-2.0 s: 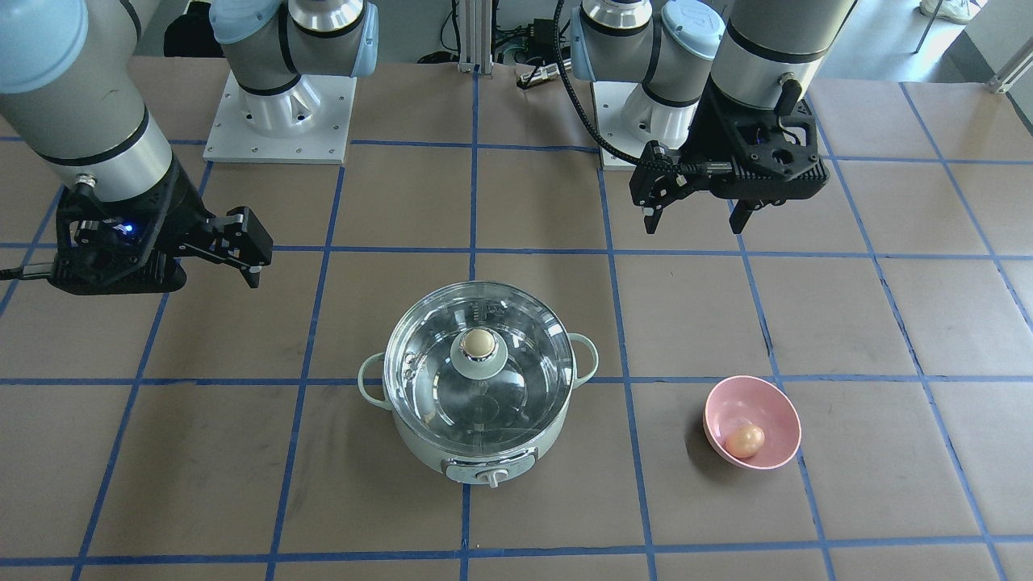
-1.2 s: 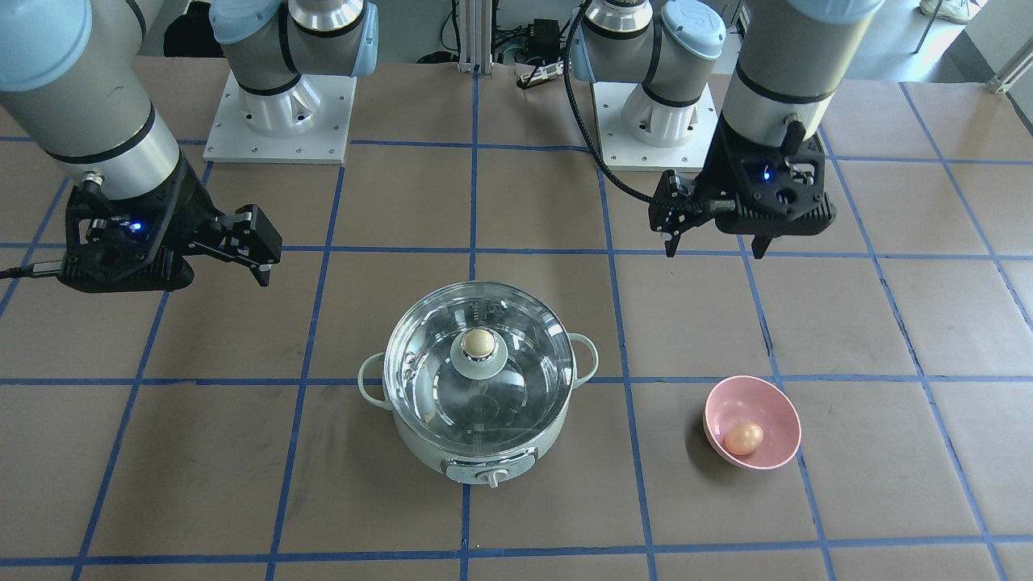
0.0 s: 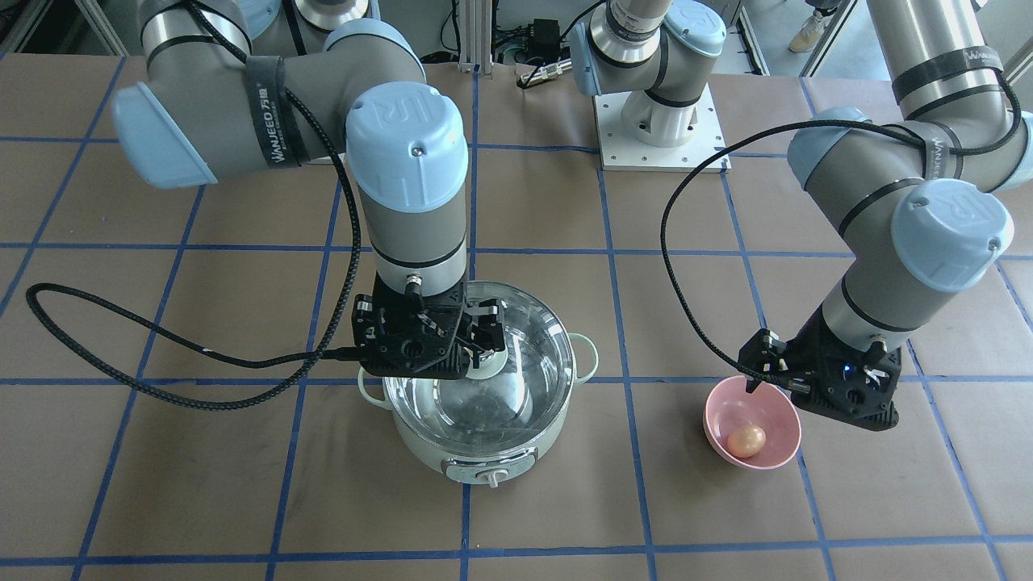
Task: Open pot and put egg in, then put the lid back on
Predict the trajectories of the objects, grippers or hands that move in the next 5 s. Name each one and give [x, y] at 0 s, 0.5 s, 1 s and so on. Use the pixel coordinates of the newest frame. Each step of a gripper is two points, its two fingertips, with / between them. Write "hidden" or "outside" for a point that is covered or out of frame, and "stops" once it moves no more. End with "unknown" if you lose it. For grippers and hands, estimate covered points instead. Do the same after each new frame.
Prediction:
glass pot lid: [479, 365] [479, 365] [479, 365] [464, 364] [448, 364] [398, 360] [259, 348] [197, 340] [156, 336] [115, 332] [108, 332]
brown egg: [744, 439] [744, 439] [744, 439] hidden hidden hidden [733, 416] [742, 408] [753, 397] [765, 386] [660, 360]
robot's left gripper: [825, 409]/[753, 388] [818, 433]/[746, 405] [799, 440]/[735, 407] [793, 441]/[733, 409] [776, 435]/[720, 405] [767, 434]/[712, 404] [761, 432]/[713, 405] [746, 426]/[723, 413] [755, 425]/[731, 412] [784, 384]/[754, 374] [682, 342]/[651, 334]
robot's right gripper: [472, 362]/[395, 359] [517, 354]/[444, 352] [516, 347]/[446, 346] [511, 344]/[459, 342] [503, 341]/[465, 342] [430, 323]/[387, 326] [283, 316]/[236, 320] [157, 302]/[106, 309] [131, 299]/[80, 306] stops

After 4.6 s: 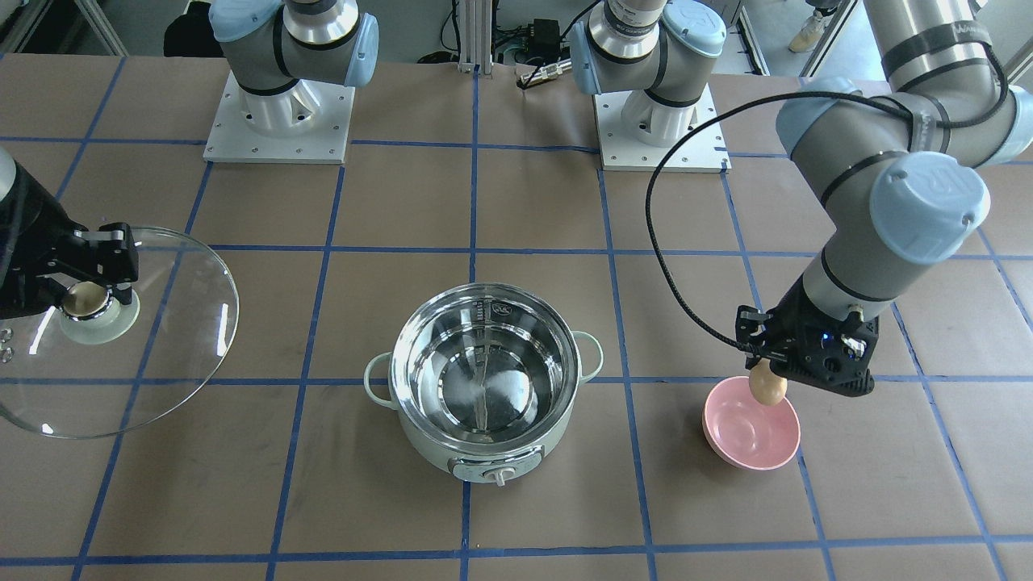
glass pot lid: [108, 331] [108, 332] [108, 333] [110, 334] [111, 335] [123, 334] [138, 333] [154, 331] [248, 328] [362, 346] [449, 360]
brown egg: [767, 384] [636, 355] [535, 340] [514, 363] [494, 386] [475, 382] [457, 372] [439, 362] stops
robot's left gripper: [780, 373]/[749, 364] [657, 337]/[625, 330] [543, 334]/[513, 328] [516, 366]/[488, 360] [509, 371]/[482, 366] [492, 364]/[466, 358] [498, 363]/[461, 355] [560, 325]/[496, 316] [693, 216]/[614, 219] [756, 177]/[678, 186] [773, 191]/[698, 196]
robot's right gripper: [127, 298]/[75, 306] [126, 299]/[75, 307] [127, 302]/[76, 310] [131, 303]/[81, 312] [132, 305]/[81, 313] [129, 304]/[79, 312] [130, 303]/[79, 311] [153, 300]/[102, 308] [271, 293]/[224, 302] [401, 309]/[358, 319] [476, 325]/[437, 336]

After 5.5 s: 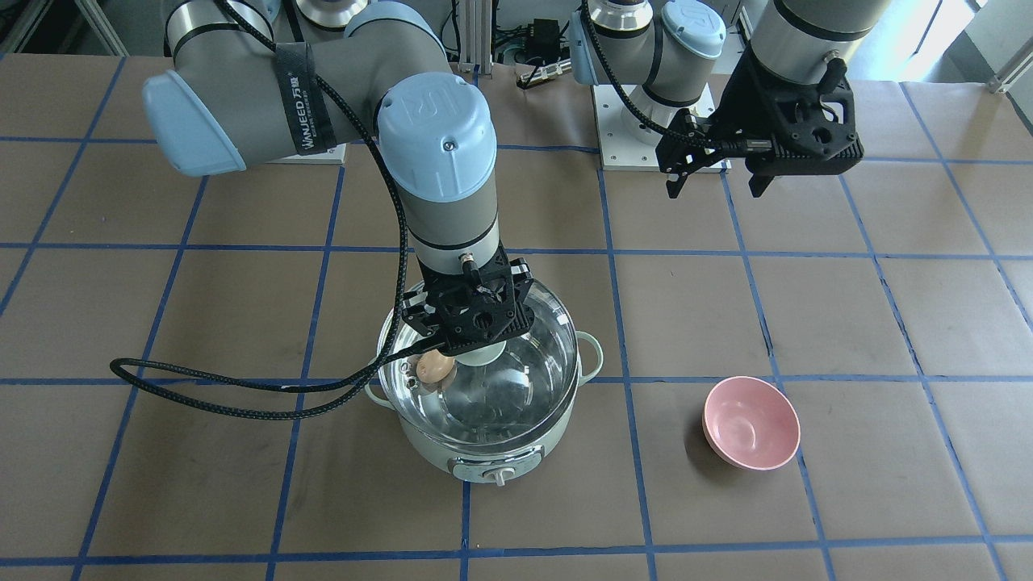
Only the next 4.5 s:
robot's left gripper: [748, 193]/[672, 195] [737, 210]/[660, 210] [731, 214]/[653, 213] [734, 220]/[657, 219] [734, 230]/[658, 230] stops
robot's right gripper: [494, 324]/[456, 335] [499, 327]/[463, 339] [500, 335]/[465, 347] [501, 338]/[466, 350] [500, 339]/[465, 351] [497, 338]/[463, 352] [503, 335]/[460, 353] [499, 311]/[430, 337] [379, 297]/[295, 308] [261, 300]/[173, 298]

